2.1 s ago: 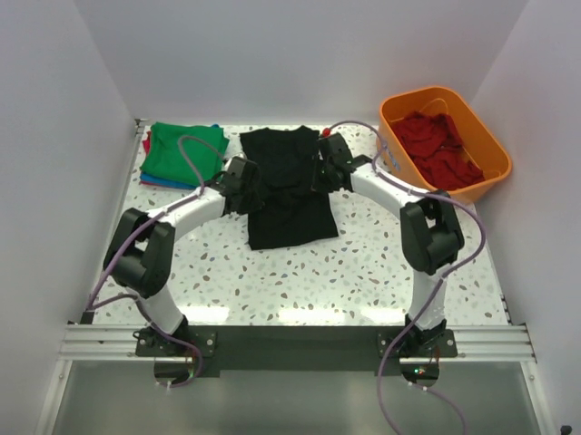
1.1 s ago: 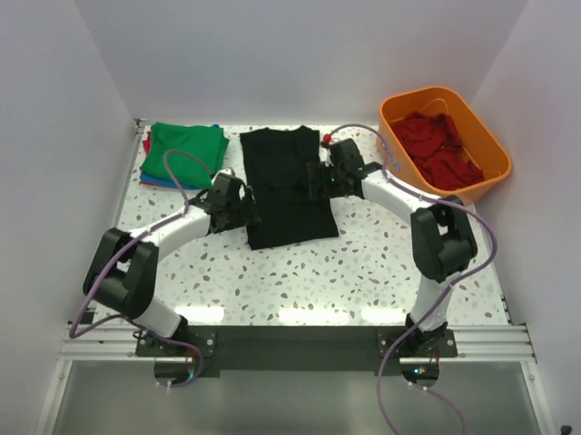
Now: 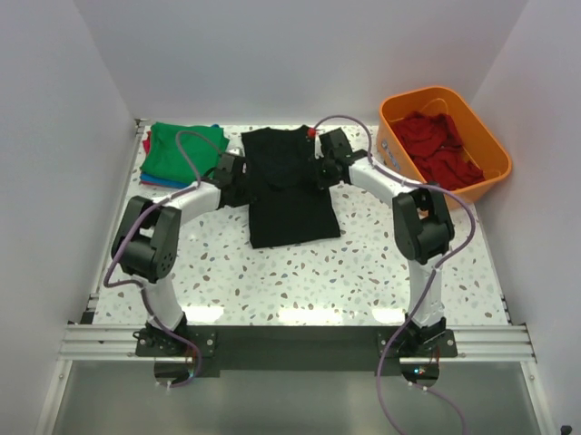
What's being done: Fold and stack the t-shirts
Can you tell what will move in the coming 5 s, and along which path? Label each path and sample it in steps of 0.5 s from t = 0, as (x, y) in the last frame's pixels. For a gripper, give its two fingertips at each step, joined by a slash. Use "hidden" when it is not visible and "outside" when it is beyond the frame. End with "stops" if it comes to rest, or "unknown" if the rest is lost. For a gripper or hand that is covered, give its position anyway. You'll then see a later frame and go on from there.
black t-shirt: (289, 187) (290, 184) (290, 184) (290, 184) (290, 184) (290, 186) (292, 200) (301, 206) (298, 192) stops
robot's left gripper: (251, 200)/(251, 200) (255, 189)/(255, 189) (237, 193)/(264, 187) (241, 233)/(268, 227) (239, 244)/(262, 237) (255, 237)/(256, 236) (259, 258)/(259, 258) (263, 228)/(263, 228) (255, 175)/(255, 175) (261, 162)/(261, 162) (253, 166)/(276, 158)
robot's right gripper: (320, 184)/(320, 184) (325, 175)/(325, 175) (312, 179)/(338, 172) (327, 219)/(355, 221) (326, 231)/(349, 235) (331, 233)/(335, 233) (347, 253)/(347, 253) (357, 228)/(357, 228) (347, 170)/(347, 170) (339, 165)/(339, 165) (329, 159)/(350, 168)

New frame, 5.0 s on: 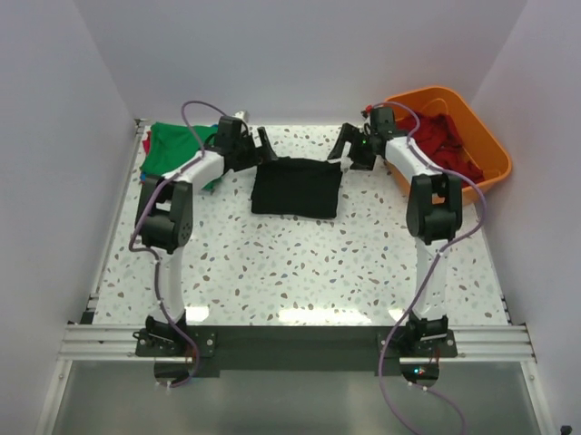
black t-shirt: (296, 188) (296, 188) (297, 198) (299, 213) (299, 213) (294, 210) (267, 192) (226, 156) (199, 147) (190, 149) (190, 149)
robot's left gripper: (253, 164)/(276, 157) (265, 186)/(287, 180) (265, 220)/(287, 215) (247, 228)/(273, 223) (248, 216)/(269, 211) (265, 206)/(265, 206) (242, 172)/(242, 172) (188, 113)/(189, 113) (157, 114)/(157, 114) (127, 117)/(160, 115) (232, 207)/(263, 206)
robot's right gripper: (329, 158)/(349, 166) (296, 189)/(316, 195) (307, 217)/(328, 223) (329, 228)/(354, 228) (352, 231)/(381, 233) (356, 236)/(386, 238) (361, 238)/(392, 240) (361, 241)/(392, 242) (361, 242)/(392, 243) (362, 240)/(393, 242) (363, 234)/(394, 238)

